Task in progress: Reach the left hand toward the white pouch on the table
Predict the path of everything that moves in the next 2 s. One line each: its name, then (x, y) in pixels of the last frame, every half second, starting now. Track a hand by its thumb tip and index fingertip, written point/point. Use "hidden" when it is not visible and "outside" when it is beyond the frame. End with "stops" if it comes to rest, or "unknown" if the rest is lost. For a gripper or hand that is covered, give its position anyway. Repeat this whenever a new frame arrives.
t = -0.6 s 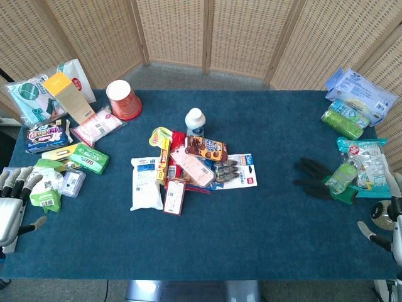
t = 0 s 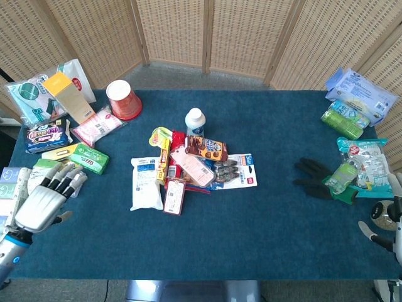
yellow snack box: (163, 162) (163, 162) (165, 160) (170, 159) (171, 159)
flat pink package: (193, 166) (193, 166) (194, 167) (199, 169) (204, 171)
small pink labeled case: (174, 196) (174, 196) (175, 197) (179, 198) (183, 199)
left robot hand: (71, 213)/(86, 176) (117, 198)/(135, 181) (141, 198)/(158, 183) (151, 199)/(165, 186) (153, 201)/(164, 193)
right robot hand: (359, 222)/(389, 174) (362, 222)/(394, 174) (367, 221)/(401, 177) stops

